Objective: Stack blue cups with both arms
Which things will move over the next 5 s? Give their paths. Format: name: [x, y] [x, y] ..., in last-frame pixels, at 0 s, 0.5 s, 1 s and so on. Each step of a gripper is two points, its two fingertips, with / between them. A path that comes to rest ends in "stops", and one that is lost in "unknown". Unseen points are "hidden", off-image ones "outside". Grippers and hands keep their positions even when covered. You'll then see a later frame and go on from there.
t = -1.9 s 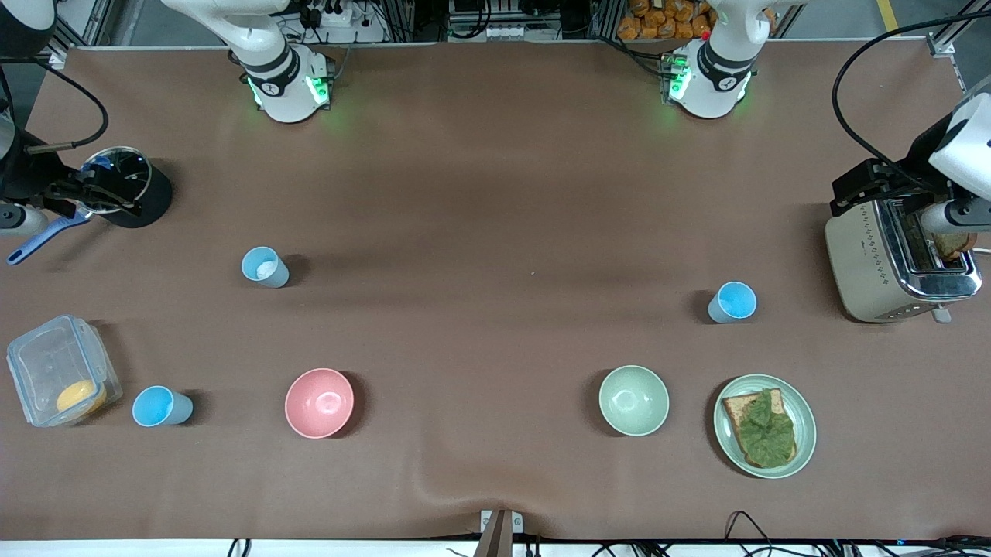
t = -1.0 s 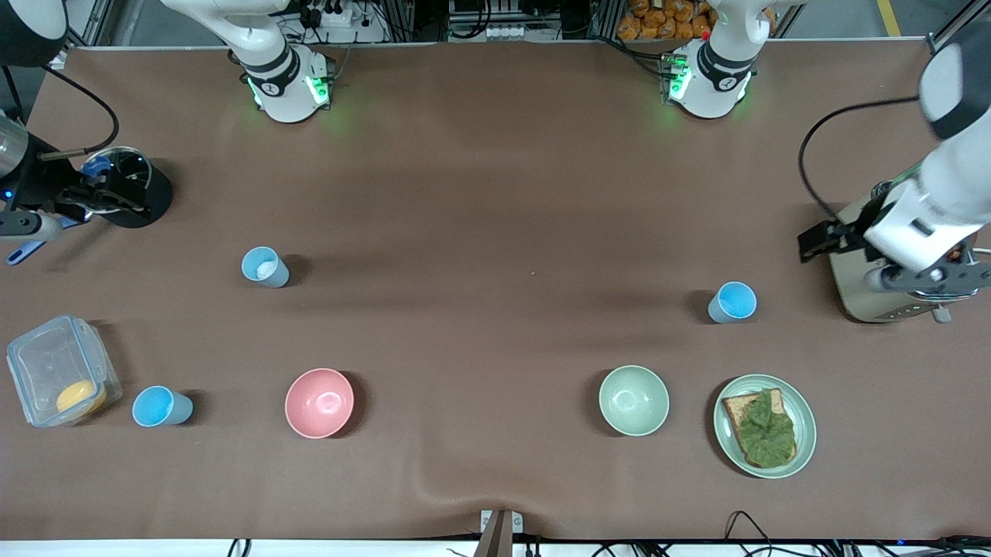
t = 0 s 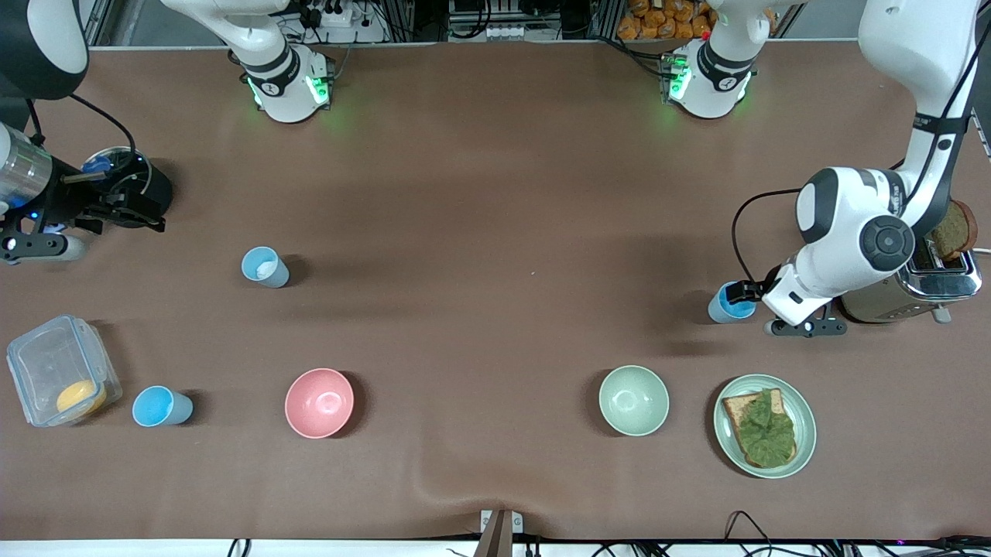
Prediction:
robot's left gripper: [732, 301]/[775, 301] [728, 301]/[767, 300] [726, 302]/[762, 302] [738, 304]/[745, 303] [739, 304]/[741, 304] stops
robot's right gripper: [104, 229]/[161, 226] [106, 230]/[163, 227] [111, 235]/[167, 232] [127, 248]/[180, 246] [160, 259]/[209, 256] [190, 264]/[234, 261] [202, 275]/[243, 271] [206, 273]/[246, 269] [215, 273]/[251, 270] [233, 273]/[249, 272] [250, 270]/[252, 270]

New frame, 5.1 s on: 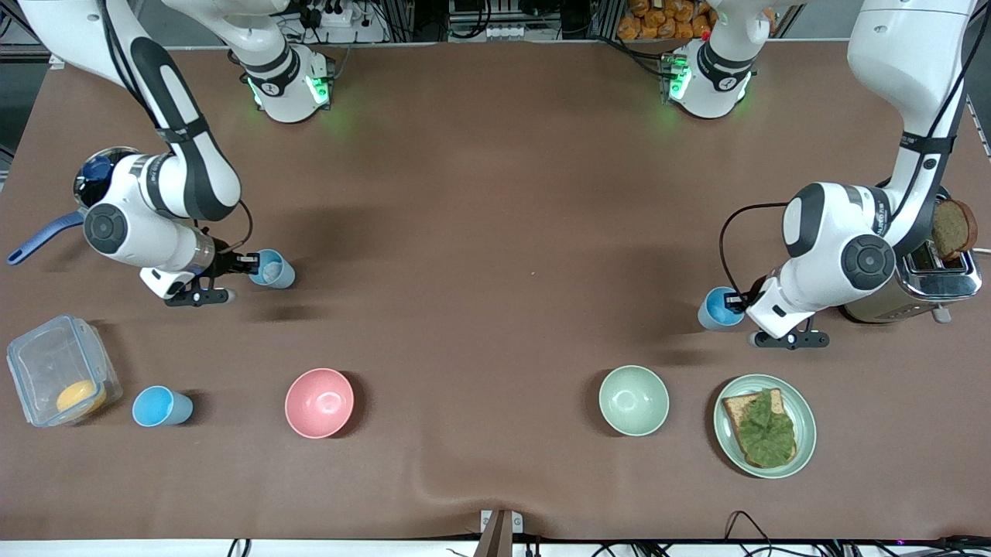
pale blue cup: [273, 269] [322, 266] [374, 264] [425, 261] [477, 259] stops
bright blue cup: [720, 308] [719, 308] [703, 305] [686, 302] [669, 299] [639, 293] [602, 284] [567, 277] [534, 270] [495, 257] [479, 252]
robot's left gripper: [735, 310]/[737, 310] [734, 310]/[735, 310] [728, 311]/[729, 311] [720, 306]/[722, 306] [689, 301]/[690, 301] [654, 294]/[655, 294] [616, 283]/[618, 282] [586, 275]/[587, 275] [549, 266]/[551, 266] [513, 254]/[514, 253] [494, 246]/[496, 246]
robot's right gripper: [253, 270]/[255, 269] [300, 269]/[301, 268] [373, 253]/[374, 253] [444, 244]/[446, 245] [466, 250]/[467, 250] [455, 256]/[473, 260] [418, 254]/[460, 266] [315, 264]/[363, 268] [244, 268]/[292, 265] [208, 270]/[256, 263] [193, 270]/[241, 263]

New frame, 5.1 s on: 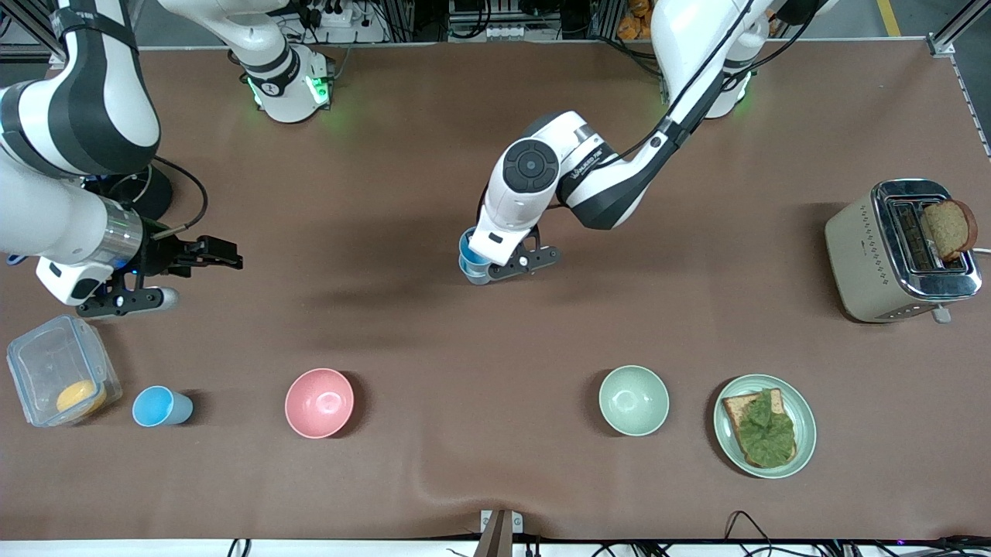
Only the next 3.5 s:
robot's left gripper: [493, 246]/[494, 245] [493, 247]/[494, 246] [487, 248]/[496, 245] [498, 276]/[539, 264] [677, 265]/[736, 264] [790, 241]/[855, 235] [803, 231]/[869, 223] [821, 221]/[889, 214]
robot's right gripper: [192, 271]/[239, 263] [152, 241]/[204, 232] [130, 226]/[185, 218] [118, 227]/[174, 220] [102, 226]/[161, 220] [90, 224]/[149, 218] [82, 219]/[142, 214] [82, 215]/[141, 210]

